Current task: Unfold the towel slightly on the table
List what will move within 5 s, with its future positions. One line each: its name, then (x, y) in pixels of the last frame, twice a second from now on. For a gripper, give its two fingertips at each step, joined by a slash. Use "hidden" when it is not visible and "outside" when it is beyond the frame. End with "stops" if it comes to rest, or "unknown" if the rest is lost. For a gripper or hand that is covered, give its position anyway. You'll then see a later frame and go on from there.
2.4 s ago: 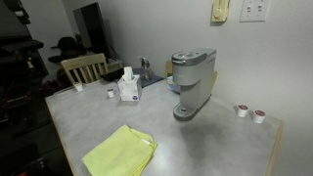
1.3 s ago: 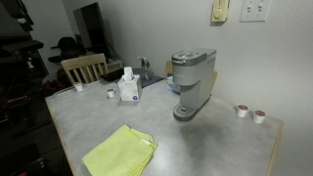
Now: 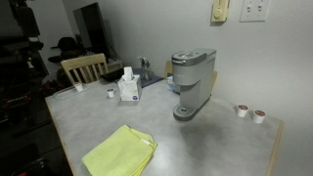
gripper: (39, 49)/(32, 39) (41, 55)/(34, 46) (56, 77)/(53, 63) (69, 94)/(64, 77) (70, 95)/(65, 78) (72, 109)/(67, 90) (84, 131)/(79, 108) (97, 147)/(93, 120) (97, 148)/(91, 122) (105, 174)/(92, 147) outside/(98, 157)

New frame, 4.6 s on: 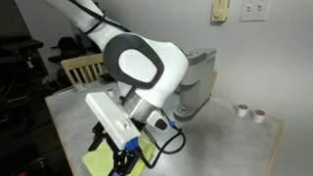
gripper: outside/(92, 153) outside/(98, 156) outside/(98, 156) outside/(98, 155) outside/(99, 158) outside/(104, 165) outside/(114, 161) outside/(114, 159) (135, 174)/(115, 155) (138, 173)/(118, 154) outside/(119, 158)

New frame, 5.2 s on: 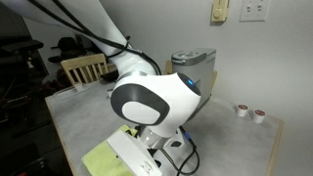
yellow-green towel: (119, 157) (119, 157) (119, 157) (119, 157) (118, 156) (117, 155) (117, 155) (117, 155) (117, 154) (117, 152) (117, 149)
gripper: outside/(119, 158) outside/(121, 157) (141, 173)/(123, 153) (139, 171)/(121, 152) (135, 168)/(120, 152) (128, 163)/(123, 158) (127, 160)/(126, 160) (128, 157)/(127, 157) (126, 151)/(126, 151) (119, 145)/(118, 144) (109, 135)/(109, 135)

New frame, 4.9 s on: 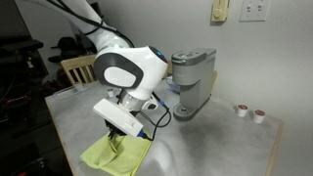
yellow-green towel: (117, 151) (117, 146) (116, 144) (115, 142) (113, 140) (111, 137) (109, 134) (107, 131) (104, 129) stops
gripper: (112, 138)/(111, 138) (105, 130)/(104, 129) (104, 127)/(103, 127) (101, 128)/(100, 128) (97, 126)/(97, 126) (96, 122)/(95, 122) (99, 111)/(98, 110) (94, 107)/(93, 106) (81, 107)/(81, 106) (85, 101)/(85, 101) (91, 100)/(91, 99)

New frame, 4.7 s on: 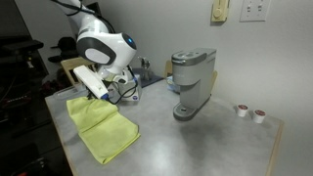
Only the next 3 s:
gripper: (90, 99)/(89, 99) (91, 101)/(91, 101) (92, 105)/(88, 99) (93, 106)/(86, 97) (96, 108)/(87, 96) (101, 117)/(89, 104) (99, 113)/(85, 100)

